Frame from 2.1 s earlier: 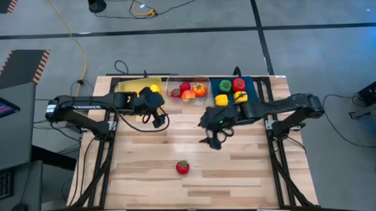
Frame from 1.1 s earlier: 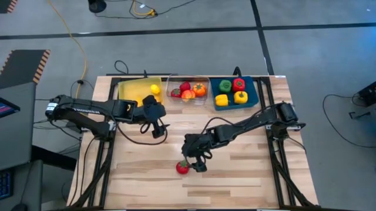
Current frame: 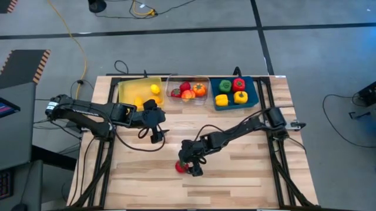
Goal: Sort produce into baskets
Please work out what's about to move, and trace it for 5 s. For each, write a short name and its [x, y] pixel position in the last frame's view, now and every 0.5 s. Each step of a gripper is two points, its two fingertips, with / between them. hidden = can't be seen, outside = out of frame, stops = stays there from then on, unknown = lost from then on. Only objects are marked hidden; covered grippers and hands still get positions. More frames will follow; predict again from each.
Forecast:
red tomato with green stem: [182, 167] [182, 167] [181, 158] [181, 111] [189, 84] [193, 81] [192, 82] [191, 82] stops
robot's left gripper: [165, 113]/[169, 129] [165, 113]/[169, 129] [165, 112]/[168, 128] [156, 99]/[161, 115] [142, 93]/[148, 110] [148, 99]/[154, 114] [150, 99]/[157, 115] [150, 99]/[157, 115] [141, 92]/[149, 107] [134, 95]/[142, 109] [137, 102]/[144, 115]
robot's right gripper: [185, 173]/[181, 159] [184, 174]/[180, 162] [183, 170]/[179, 158] [178, 121]/[178, 108] [187, 87]/[192, 77] [191, 86]/[196, 78] [190, 86]/[195, 77] [189, 87]/[196, 76] [192, 77]/[199, 66] [216, 80]/[220, 66] [228, 99]/[232, 86]

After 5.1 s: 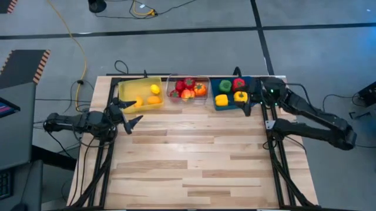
robot's left gripper: [137, 102]/[143, 115] [140, 105]/[145, 119] [141, 105]/[147, 119] [140, 104]/[146, 117] [139, 103]/[146, 117] [140, 104]/[146, 117] [144, 111]/[147, 126] stops
robot's right gripper: [229, 101]/[233, 88] [232, 110]/[235, 98] [232, 112]/[235, 101] [233, 112]/[236, 101] [232, 112]/[237, 103] [231, 114]/[236, 104] [232, 124]/[233, 111] [237, 131]/[234, 117] [237, 134]/[234, 120] stops

